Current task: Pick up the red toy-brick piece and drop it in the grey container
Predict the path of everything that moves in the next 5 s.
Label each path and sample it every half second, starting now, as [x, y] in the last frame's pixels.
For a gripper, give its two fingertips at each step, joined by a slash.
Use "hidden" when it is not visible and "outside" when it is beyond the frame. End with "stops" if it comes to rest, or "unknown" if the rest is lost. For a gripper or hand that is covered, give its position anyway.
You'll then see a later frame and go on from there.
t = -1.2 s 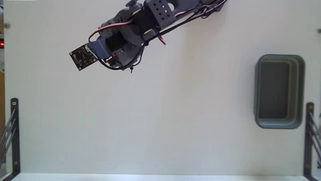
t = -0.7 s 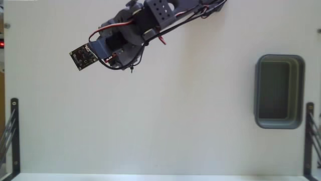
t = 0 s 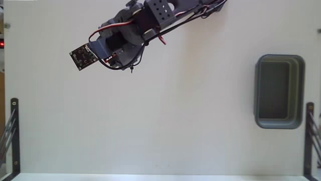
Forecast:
red toy-brick piece: [117, 55] [117, 55] [122, 61] hidden hidden [237, 112] [257, 106] [276, 99] [281, 98] [276, 99] [268, 101]
gripper: [107, 59]/[122, 52] [107, 59]/[122, 52] [111, 62]/[125, 55] [132, 89]/[143, 79] [176, 115]/[182, 100] [229, 125]/[227, 108] [276, 114]/[268, 98] [300, 102]/[289, 88] [302, 101]/[291, 87] [303, 99]/[277, 68] [304, 99]/[273, 61]

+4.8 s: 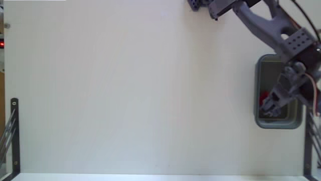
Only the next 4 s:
gripper: [304, 99]/[273, 61] [304, 98]/[273, 61] [304, 98]/[273, 61] [293, 100]/[265, 61] [273, 100]/[252, 58] [251, 94]/[237, 51] [232, 86]/[226, 43] [222, 79]/[220, 38] [220, 78]/[219, 38]

